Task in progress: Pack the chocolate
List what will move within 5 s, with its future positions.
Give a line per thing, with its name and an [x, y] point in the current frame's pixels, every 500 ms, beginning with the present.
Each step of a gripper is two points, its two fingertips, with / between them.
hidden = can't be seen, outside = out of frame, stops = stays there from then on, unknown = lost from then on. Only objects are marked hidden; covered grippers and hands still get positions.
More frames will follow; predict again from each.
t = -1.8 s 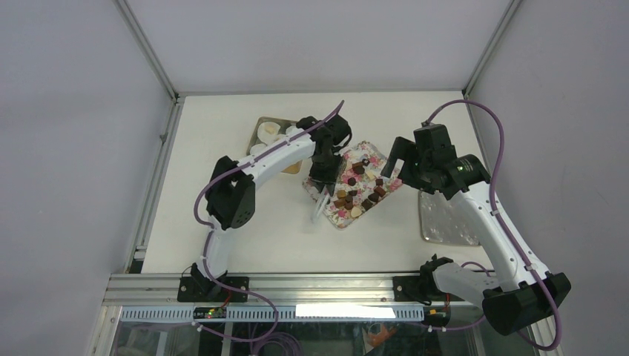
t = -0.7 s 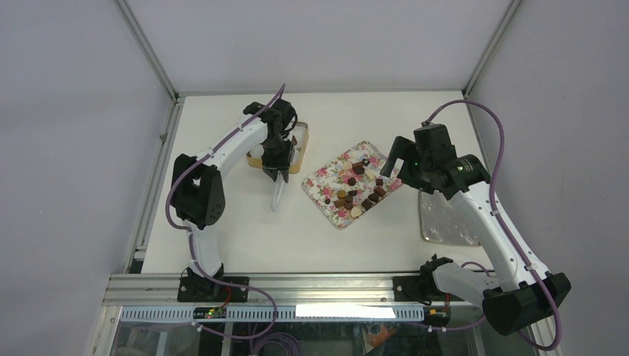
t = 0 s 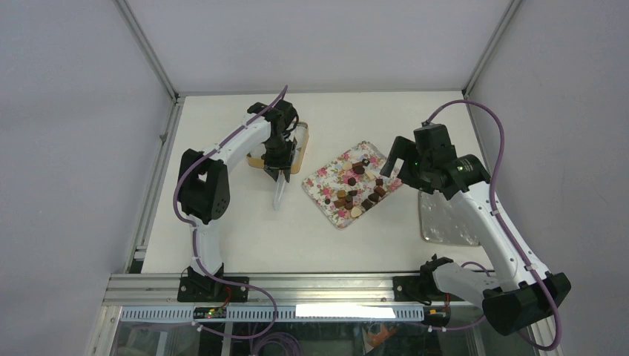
translucent tongs: [282, 180] [283, 180] [249, 165] [217, 173] [208, 180] stops
yellow bear-print tin lid: [449, 217] [449, 217] [449, 217] [449, 217] [449, 217] [450, 217] [448, 218] [428, 195] [401, 167] [366, 160] [336, 162]
robot's left gripper: [279, 180]/[287, 181] [279, 180]/[289, 181] [260, 153]/[268, 152] [206, 185]/[213, 180] [202, 184]/[220, 175] [203, 164]/[230, 150] [235, 172]/[262, 160] [239, 168]/[266, 155] [259, 155]/[282, 146] [279, 142]/[290, 145] [283, 136]/[284, 156]
robot's right gripper: [383, 171]/[411, 183] [382, 171]/[411, 183] [382, 171]/[411, 183] [384, 174]/[413, 185] [407, 200]/[433, 209] [411, 206]/[428, 211] [415, 209]/[420, 211] [418, 200]/[418, 200] [399, 157]/[399, 157] [365, 148]/[365, 148] [346, 166]/[346, 166]

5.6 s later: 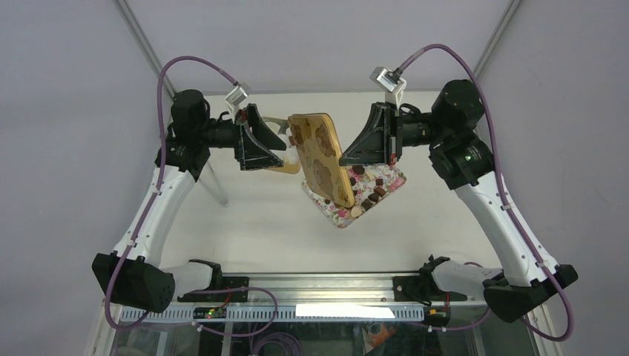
yellow bear-print tin lid: [321, 160] [329, 186] [330, 209] [321, 213] [310, 203] [304, 191] [302, 183] [306, 180] [306, 181] [306, 187] [298, 199]
robot's left gripper: [287, 145]/[284, 161] [277, 138]/[277, 171] [288, 151]/[282, 184] [299, 151]/[289, 172] [296, 156]/[285, 178] [297, 165]/[285, 186] [296, 175]/[290, 184] [298, 172]/[293, 179] [300, 172]/[294, 179] [301, 170]/[292, 182] [297, 175]/[295, 177]
robot's right gripper: [338, 161]/[338, 161] [340, 187]/[340, 187] [341, 216]/[341, 216] [328, 208]/[328, 208] [324, 201]/[324, 201] [317, 188]/[317, 188] [315, 173]/[315, 173] [317, 170]/[317, 170] [318, 176]/[318, 176] [317, 182]/[317, 182] [317, 182]/[317, 182]

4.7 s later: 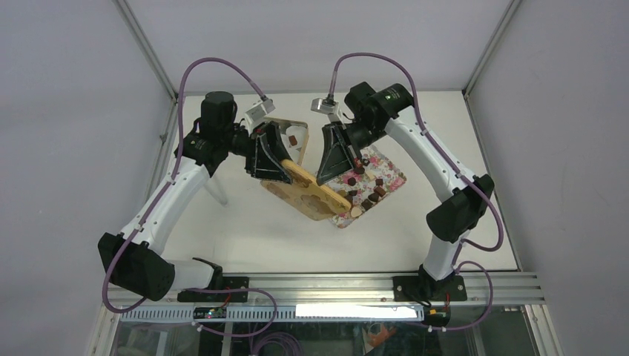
yellow bear-print tin lid: [306, 190] [293, 197] [286, 181] [278, 163] [269, 142] [267, 134] [266, 129] [269, 126] [266, 112] [265, 126] [269, 132]
robot's left gripper: [299, 173]/[294, 179] [297, 175]/[295, 177] [287, 157]/[286, 158] [271, 130]/[271, 131] [254, 114]/[254, 113] [250, 104]/[250, 103] [249, 104]/[249, 103] [235, 114]/[238, 95] [212, 126]/[220, 104] [216, 135]/[226, 114] [234, 143]/[245, 124]
robot's right gripper: [317, 183]/[317, 183] [322, 180]/[315, 178] [360, 144]/[353, 144] [328, 148]/[344, 139] [311, 141]/[325, 148] [290, 132]/[296, 141] [286, 130]/[286, 132] [285, 125]/[285, 126] [279, 109]/[279, 110] [274, 124]/[274, 125] [278, 127]/[279, 129]

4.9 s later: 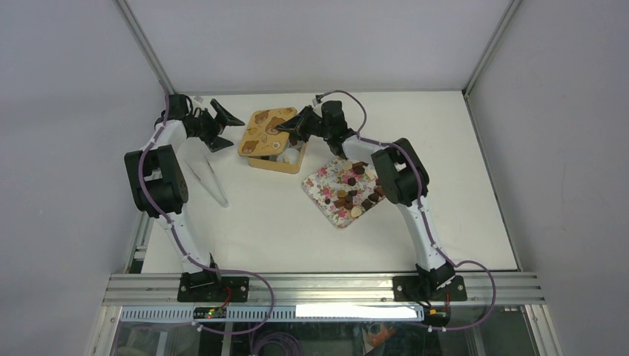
yellow tin box with paper cups: [278, 146] [278, 146] [278, 146] [279, 146] [282, 148] [289, 148] [293, 148] [293, 148] [293, 148] [290, 147] [287, 147]
yellow bear-print tin lid: [268, 132] [272, 136] [277, 139] [278, 141] [281, 142] [288, 144] [293, 144] [293, 144] [293, 144] [290, 142] [286, 142]
robot's left gripper: [232, 143]/[243, 123] [238, 141]/[250, 123] [243, 142]/[256, 125] [244, 142]/[258, 125] [246, 142]/[261, 126] [250, 142]/[264, 126] [249, 142]/[263, 127] [253, 143]/[268, 128] [264, 145]/[279, 131] [264, 145]/[278, 131] [258, 147]/[274, 134]
robot's right gripper: [277, 128]/[277, 129] [283, 131]/[283, 132] [290, 135]/[290, 137] [292, 137]/[297, 144] [296, 139]/[305, 148] [300, 139]/[312, 149] [304, 138]/[322, 149] [308, 144]/[328, 154] [307, 135]/[323, 147] [308, 143]/[316, 150] [307, 142]/[313, 148]

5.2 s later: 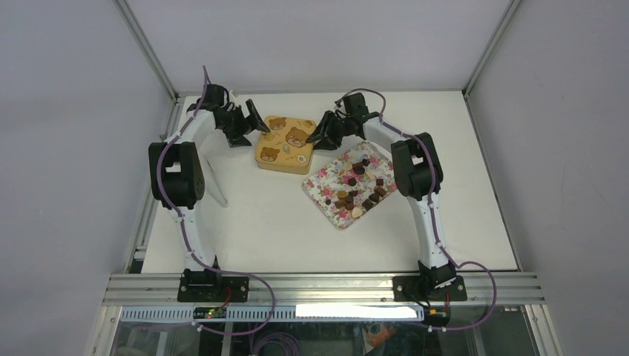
robot's left gripper: [251, 143]/[269, 130] [253, 128]/[273, 116] [260, 136]/[278, 124] [262, 139]/[280, 127] [257, 136]/[277, 124] [253, 148]/[272, 132] [271, 164]/[287, 146] [267, 160]/[284, 143] [254, 155]/[271, 139] [251, 154]/[269, 139] [242, 132]/[263, 118]
robot's right gripper: [307, 142]/[313, 148] [307, 141]/[314, 147] [308, 137]/[319, 147] [313, 117]/[330, 126] [308, 116]/[324, 121] [303, 110]/[315, 117] [300, 118]/[311, 125] [303, 125]/[313, 133] [303, 141]/[308, 146] [302, 146]/[308, 153] [297, 124]/[303, 125]

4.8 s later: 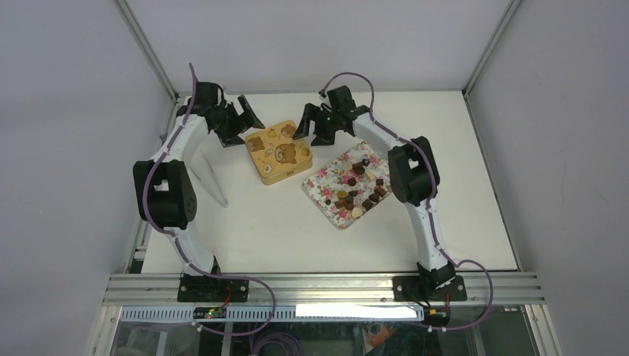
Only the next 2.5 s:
robot's left gripper: [244, 142]/[264, 127] [247, 135]/[266, 120] [253, 139]/[271, 124] [244, 131]/[264, 115] [211, 148]/[237, 132] [195, 189]/[223, 171]
robot's right gripper: [294, 138]/[311, 144] [288, 120]/[288, 120] [295, 138]/[295, 138] [305, 150]/[305, 150] [331, 108]/[352, 107] [407, 174]/[441, 181]

